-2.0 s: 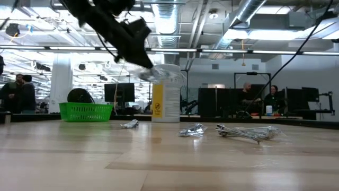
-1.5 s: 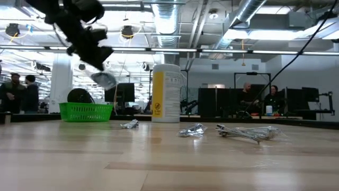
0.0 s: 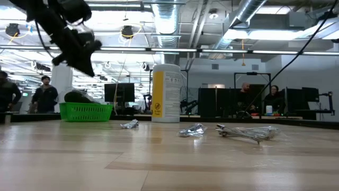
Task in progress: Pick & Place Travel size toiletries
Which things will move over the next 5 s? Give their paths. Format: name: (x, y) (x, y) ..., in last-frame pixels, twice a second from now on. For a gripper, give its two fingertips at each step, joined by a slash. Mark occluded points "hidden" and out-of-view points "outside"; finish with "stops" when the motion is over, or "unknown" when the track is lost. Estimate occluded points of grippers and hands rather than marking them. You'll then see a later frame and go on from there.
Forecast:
long metal tool in clear wrapper: (258, 133) (258, 133) (258, 133) (258, 133) (258, 133) (258, 133) (259, 133) (256, 121) (242, 74) hidden hidden
robot's left gripper: (93, 77)/(94, 77) (78, 99)/(78, 99) (99, 67)/(101, 66) (108, 21)/(109, 17) (102, 9)/(103, 4) (102, 7)/(103, 1) (101, 3)/outside (101, 1)/outside outside outside outside
robot's right gripper: outside outside outside (267, 5)/(270, 11) (264, 71)/(282, 78) (245, 126)/(268, 126) (264, 147)/(281, 145) (274, 145)/(277, 145) (206, 46)/(209, 50) outside outside

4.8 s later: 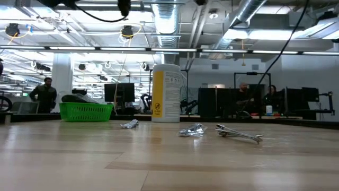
robot's right gripper: outside outside outside outside outside outside outside outside outside (220, 40)/(233, 54) (229, 97)/(236, 105)

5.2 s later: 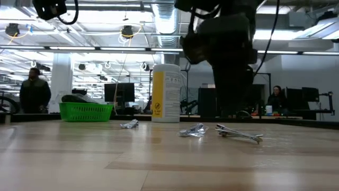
large silver nail clipper: (239, 134) (252, 134) (265, 134) (249, 97) hidden hidden hidden hidden hidden hidden hidden
robot's left gripper: outside outside outside outside (107, 8)/outside outside outside outside outside outside outside
robot's right gripper: (226, 111)/(234, 117) (237, 145)/(240, 140) (244, 144)/(245, 143) (230, 112)/(231, 112) (178, 3)/(179, 5) outside outside outside outside outside outside

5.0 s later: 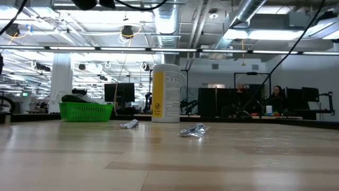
large silver nail clipper: hidden hidden hidden (228, 129) (237, 132) (237, 132) (237, 132) (236, 132) (222, 116) (179, 36) hidden
robot's left gripper: outside outside outside outside (188, 36)/(193, 15) (215, 80)/(229, 69) (218, 112)/(237, 113) (226, 132)/(242, 138) (228, 132)/(230, 132) (187, 36)/(188, 34) outside

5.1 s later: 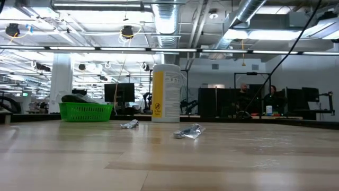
small shiny wrapped clipper: (130, 124) (130, 124) (130, 124) (130, 124) (130, 124) (129, 124) (126, 124) (125, 121) (127, 111) hidden hidden
robot's left gripper: outside outside outside outside (124, 68)/(131, 64) (134, 109)/(144, 109) (129, 127)/(141, 128) (132, 128)/(135, 128) (142, 101)/(144, 100) outside outside

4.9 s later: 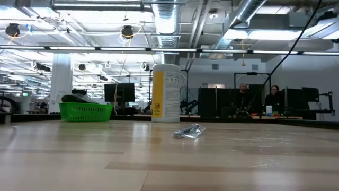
nail clipper in clear wrapper: (189, 132) (189, 132) (189, 132) (189, 132) (189, 132) (189, 132) (189, 132) (189, 132) (192, 132) (197, 132) (202, 132)
robot's left gripper: outside outside outside outside outside (163, 47)/(171, 34) (191, 78)/(203, 71) (199, 95)/(212, 95) (183, 116)/(194, 121) (172, 133)/(183, 140) (135, 116)/(144, 120)
robot's right gripper: outside outside outside outside outside outside outside outside/(246, 1) stops

